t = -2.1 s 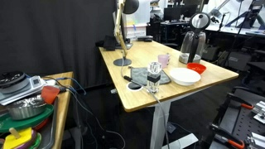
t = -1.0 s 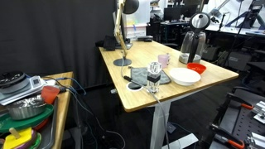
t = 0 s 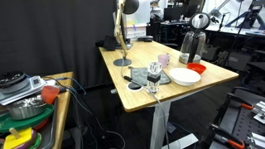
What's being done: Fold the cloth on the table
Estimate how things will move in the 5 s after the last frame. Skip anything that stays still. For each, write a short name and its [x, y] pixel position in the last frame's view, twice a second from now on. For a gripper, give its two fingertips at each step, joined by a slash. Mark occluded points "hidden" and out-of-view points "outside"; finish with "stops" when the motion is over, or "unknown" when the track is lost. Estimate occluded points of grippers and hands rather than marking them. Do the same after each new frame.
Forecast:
gripper: [183, 13]/[180, 13] [178, 15]/[175, 15] [157, 27]/[151, 30] [156, 27]/[151, 30] [155, 30]/[150, 34] [144, 40]/[139, 44] [140, 46]/[134, 51] [139, 46]/[134, 51] [143, 49]/[137, 54] [149, 55]/[144, 61] [149, 57]/[144, 63]

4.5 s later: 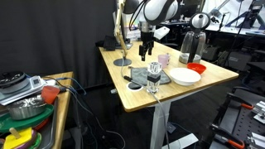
gripper: [149, 55]/[143, 60] [149, 57]/[144, 63] [149, 60]/[144, 66] [145, 62]/[142, 68] [142, 61]/[141, 66] [144, 64]/[145, 68] [144, 65]/[145, 70] [143, 67]/[144, 70] [144, 69]/[144, 69] [143, 66]/[143, 66] [143, 62]/[143, 63]

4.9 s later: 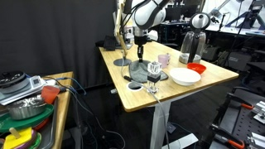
grey cloth: [146, 72] [149, 73] [151, 74] [153, 76] [153, 78] [153, 80] stops
gripper: [141, 62]/[141, 62] [151, 65]/[151, 65] [152, 61]/[152, 61] [153, 68]/[153, 69] [154, 72]/[154, 72] [156, 77]/[155, 78] [155, 72]/[151, 76] [153, 67]/[146, 72] [153, 67]/[146, 72] [149, 68]/[143, 73] [148, 70]/[142, 76]

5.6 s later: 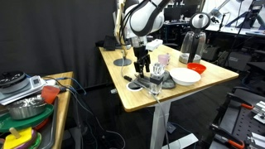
grey cloth: [154, 81] [154, 81] [153, 79] [148, 77] [144, 73] stops
gripper: [147, 72]/[143, 77] [146, 75]/[142, 79] [142, 75]/[141, 76] [136, 74]/[136, 74] [133, 69]/[133, 69] [134, 65]/[132, 69] [135, 63]/[131, 68] [137, 56]/[131, 63] [139, 58]/[133, 65] [145, 56]/[138, 63] [149, 61]/[141, 67]

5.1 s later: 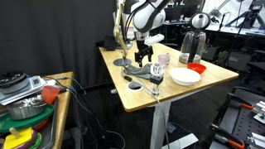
gripper: [149, 62]/[141, 67] [148, 63]/[141, 68] [148, 63]/[144, 68] [147, 63]/[144, 68] [148, 64]/[146, 68] [147, 67]/[146, 69] [147, 67]/[146, 69] [146, 68]/[146, 69] [150, 69]/[149, 71] [151, 68]/[150, 70] [154, 72]/[152, 75]

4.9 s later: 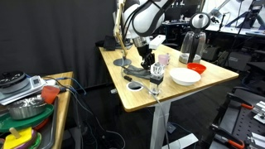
gripper: [153, 71]/[152, 73] [154, 74]/[152, 77] [155, 76]/[152, 80] [157, 78]/[154, 83] [152, 73]/[147, 78] [152, 69]/[144, 75] [152, 69]/[143, 75] [146, 63]/[135, 71] [140, 54]/[130, 61] stops

